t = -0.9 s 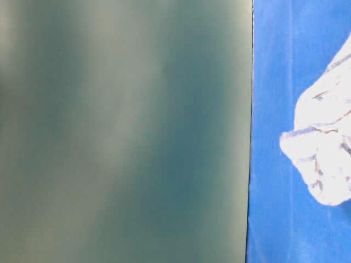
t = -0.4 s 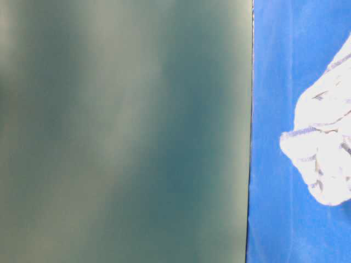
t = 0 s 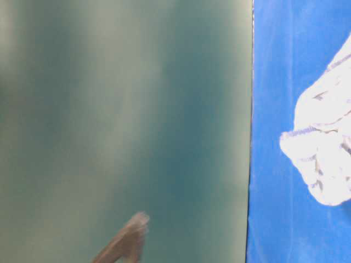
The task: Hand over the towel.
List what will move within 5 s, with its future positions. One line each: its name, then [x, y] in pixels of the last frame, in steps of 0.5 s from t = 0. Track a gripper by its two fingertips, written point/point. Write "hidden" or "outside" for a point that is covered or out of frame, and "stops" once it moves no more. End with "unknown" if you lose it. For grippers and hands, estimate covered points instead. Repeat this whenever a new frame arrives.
white towel with blue stripes: [327, 130] [327, 130] [329, 131] [325, 129] [244, 132] [164, 136] [133, 143] [137, 153] [142, 163] [143, 165] [137, 146]
left gripper: outside [299, 165]/[293, 162] [349, 157]/[344, 153] [335, 159]/[330, 156] [226, 160]/[222, 157] [117, 162]/[113, 158] [71, 162]/[68, 158] [71, 160]/[67, 157] [70, 158]/[67, 156] [64, 166]/[65, 162] [31, 221]/[60, 206]
right gripper: outside outside outside outside outside outside outside outside [134, 191]/[137, 185] [133, 188]/[136, 182] [126, 168]/[129, 163]

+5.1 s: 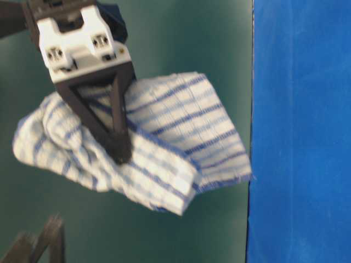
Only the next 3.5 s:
white towel with blue stripes: [136, 141] [132, 114] [276, 133] [302, 145] [315, 154] [324, 173] [327, 180] [327, 180]
left gripper: [23, 235]/[58, 217] [50, 261]/[55, 259] [53, 260]/[58, 258] [57, 258]/[63, 256] [59, 257]/[65, 255] [60, 257]/[65, 255] [63, 254]/[68, 252] outside
right gripper: [124, 163]/[127, 158] [119, 134]/[122, 130] [283, 157]/[281, 152] [332, 154]/[328, 151] [318, 147]/[315, 142] [160, 113]/[165, 110] [90, 80]/[99, 83] outside

